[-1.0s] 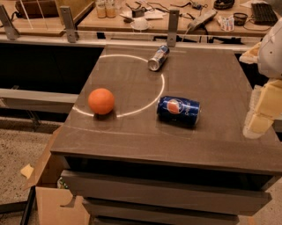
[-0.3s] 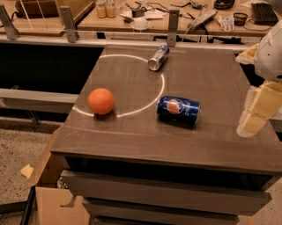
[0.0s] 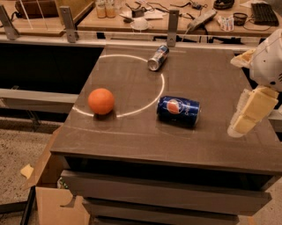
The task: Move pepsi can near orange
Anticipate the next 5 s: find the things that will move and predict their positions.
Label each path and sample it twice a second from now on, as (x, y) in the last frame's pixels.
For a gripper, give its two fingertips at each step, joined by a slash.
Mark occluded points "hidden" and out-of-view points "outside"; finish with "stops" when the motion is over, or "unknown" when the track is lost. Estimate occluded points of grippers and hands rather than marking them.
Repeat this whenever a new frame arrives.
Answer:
blue pepsi can: (178, 110) (178, 110) (178, 110) (178, 110) (178, 110) (172, 105) (159, 96) (147, 94) (141, 101) (138, 104) (135, 107)
robot gripper: (234, 133)/(232, 62) (214, 133)/(220, 69) (198, 132)/(208, 77) (192, 131)/(201, 86) (185, 126)/(189, 100) (179, 115)/(180, 96) (166, 106)/(168, 87) (154, 103)/(157, 84) (147, 109)/(149, 90) (143, 113)/(146, 93) (140, 118)/(145, 93)

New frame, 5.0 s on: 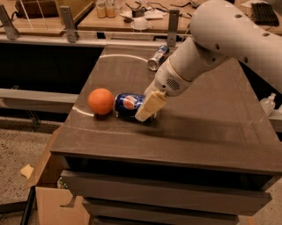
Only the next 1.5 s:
robot gripper: (140, 118)/(145, 93) (160, 115)/(168, 83) (179, 113)/(191, 73) (193, 112)/(206, 66)

